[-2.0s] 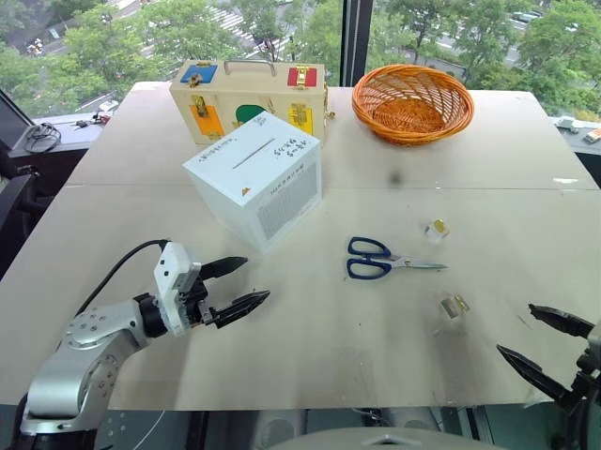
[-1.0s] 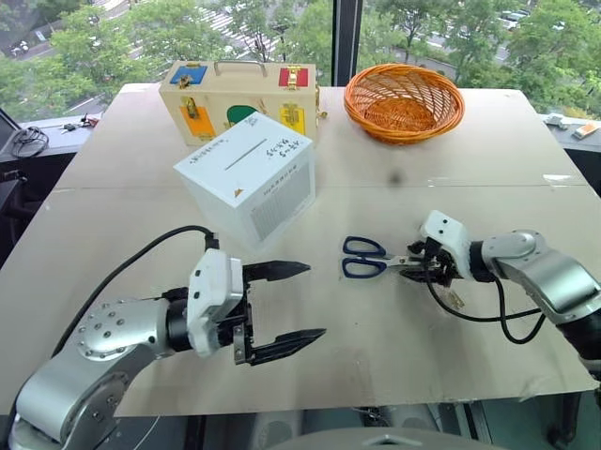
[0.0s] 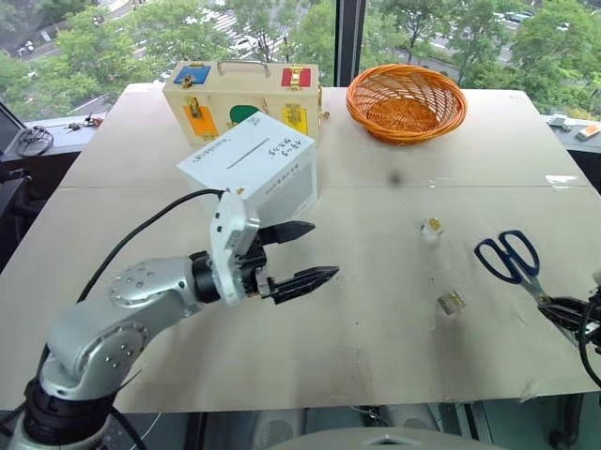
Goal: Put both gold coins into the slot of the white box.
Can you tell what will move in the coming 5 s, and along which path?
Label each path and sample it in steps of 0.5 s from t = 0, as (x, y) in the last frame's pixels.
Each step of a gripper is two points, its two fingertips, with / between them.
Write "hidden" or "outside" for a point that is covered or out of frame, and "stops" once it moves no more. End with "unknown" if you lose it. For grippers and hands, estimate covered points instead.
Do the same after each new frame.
blue-handled scissors: (523, 278) (524, 284) (525, 290) (525, 292) (525, 292) (525, 292) (525, 292) hidden (525, 292) stops
gold coin: (460, 301) hidden hidden (460, 301) (460, 301) (455, 294) (437, 275) (395, 267) (368, 263) (355, 262) (353, 264)
left gripper: (316, 226)/(340, 268) (315, 240)/(331, 284) (315, 254)/(321, 300) (315, 257)/(321, 302) (307, 260)/(313, 305) (309, 260)/(313, 306) (321, 245)/(323, 288) (339, 245)/(340, 275) (348, 249)/(349, 275) (352, 257)/(353, 275) (350, 263)/(352, 271)
right gripper: (538, 307)/(541, 301) (494, 300)/(511, 287) (449, 293)/(480, 273) (442, 303)/(465, 286) (446, 306)/(464, 293) (452, 298)/(456, 294) (436, 279)/(439, 275) (394, 272)/(396, 266) (368, 268)/(370, 261) (355, 267)/(357, 259) (353, 269)/(356, 261)

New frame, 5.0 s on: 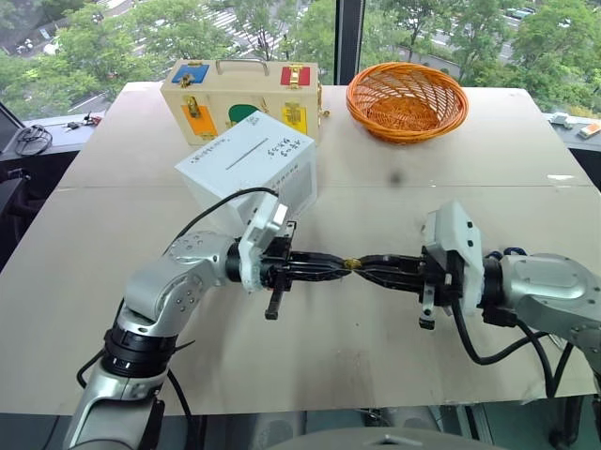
gold coin: (353, 264) (353, 268) (353, 270) (354, 271) (351, 263) (338, 225) (246, 122) (241, 141) (244, 144) (243, 145) hidden
left gripper: (350, 263)/(352, 271) (353, 263)/(352, 274) (350, 258)/(350, 276) (351, 268)/(351, 274) (348, 261)/(348, 266) (333, 224)/(334, 229) (244, 123)/(245, 127) (241, 143)/(243, 146) (245, 148)/(247, 151) (245, 149)/(247, 152) (241, 136)/(253, 147)
right gripper: (353, 269)/(356, 261) (354, 274)/(357, 264) (353, 276)/(356, 267) (354, 277)/(357, 268) (359, 276)/(365, 261) (391, 276)/(408, 228) (393, 242)/(413, 190) (389, 232)/(411, 182) (390, 239)/(411, 189) (390, 241)/(412, 191) (392, 245)/(416, 199)

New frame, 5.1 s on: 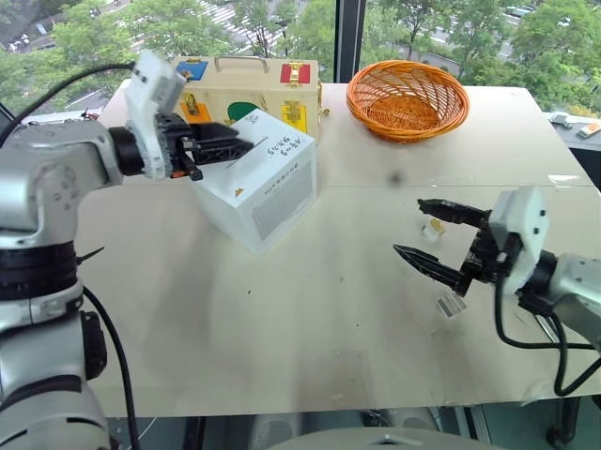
gold coin: (436, 224) (436, 224) (435, 223) (427, 218) (401, 210) (365, 224) (362, 226) (359, 225) (328, 189) (278, 128) (250, 143)
left gripper: (239, 132)/(254, 145) (319, 228)/(325, 256) (315, 244)/(321, 271) (310, 240)/(317, 266) (325, 205)/(330, 224) (358, 210)/(359, 222) (361, 215)/(362, 227) (358, 220)/(359, 229) (326, 188)/(328, 194) (277, 129)/(279, 134) (250, 144)/(252, 147)
right gripper: (393, 246)/(417, 202) (424, 238)/(453, 221) (425, 227)/(442, 218) (425, 220)/(429, 216) (402, 212)/(404, 206) (366, 227)/(369, 218) (363, 230)/(366, 220) (361, 229)/(363, 219) (381, 234)/(392, 205) (419, 244)/(442, 184) (393, 231)/(419, 159)

